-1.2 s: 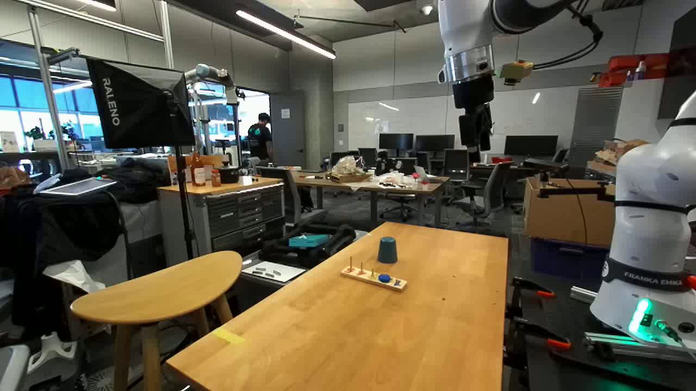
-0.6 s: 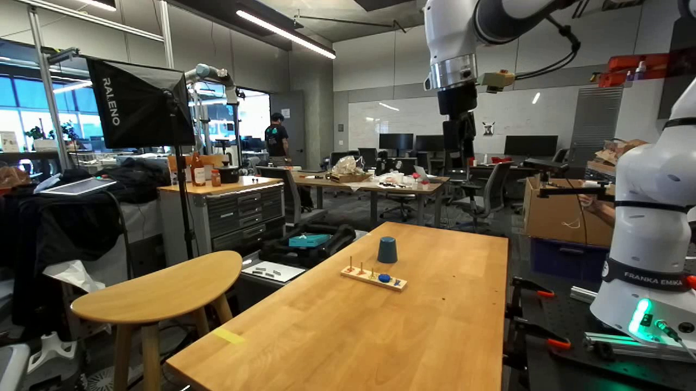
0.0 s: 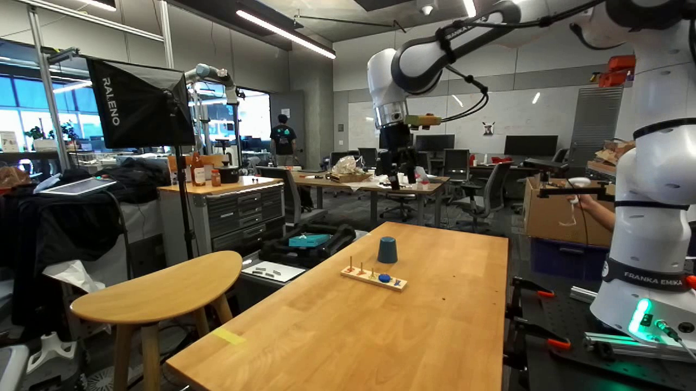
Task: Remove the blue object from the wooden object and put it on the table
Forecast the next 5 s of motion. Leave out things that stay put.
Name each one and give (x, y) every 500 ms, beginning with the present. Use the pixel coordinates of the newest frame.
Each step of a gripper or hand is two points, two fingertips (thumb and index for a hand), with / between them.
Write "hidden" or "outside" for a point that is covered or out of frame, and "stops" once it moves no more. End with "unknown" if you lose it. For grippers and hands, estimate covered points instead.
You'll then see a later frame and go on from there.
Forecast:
human hand: (581, 197)/(575, 200) (580, 185)/(573, 186) (571, 189)/(563, 191) (560, 197)/(553, 201) (553, 202)/(546, 207) (549, 203)/(542, 209) (550, 204)/(543, 209) (553, 201)/(545, 205) (559, 191)/(551, 198) (559, 202)/(551, 207) (559, 201)/(551, 206)
gripper: (412, 183)/(397, 190) (404, 187)/(388, 194) (406, 222)/(390, 230) (404, 249)/(387, 258) (398, 261)/(380, 269) (395, 270)/(377, 278) (388, 276)/(376, 282) (379, 275)/(376, 276) (375, 271)/(373, 271) (376, 266)/(374, 267) (383, 269)/(381, 270)

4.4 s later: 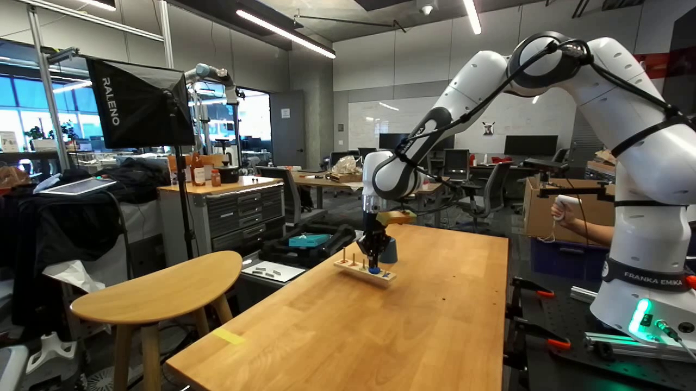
blue round piece: (374, 270) (378, 273) (383, 276) (383, 276) (383, 276) (385, 274) (383, 272) (381, 264) (386, 257) (389, 261) (392, 264)
human hand: (559, 202)/(551, 207) (559, 201)/(551, 206) (559, 200)/(551, 205) (557, 204)/(549, 211) (555, 207)/(547, 213) (555, 205)/(547, 210) (559, 199)/(551, 203) (565, 200)/(557, 205) (568, 210)/(562, 214) (580, 190)/(572, 194) (591, 170)/(583, 175)
gripper: (374, 266)/(373, 267) (382, 269)/(381, 269) (388, 268)/(377, 272) (393, 265)/(375, 273) (394, 269)/(380, 276) (392, 273)/(384, 276) (391, 272)/(383, 275) (385, 263)/(377, 267) (393, 255)/(385, 258) (402, 257)/(387, 263) (392, 234)/(374, 239)

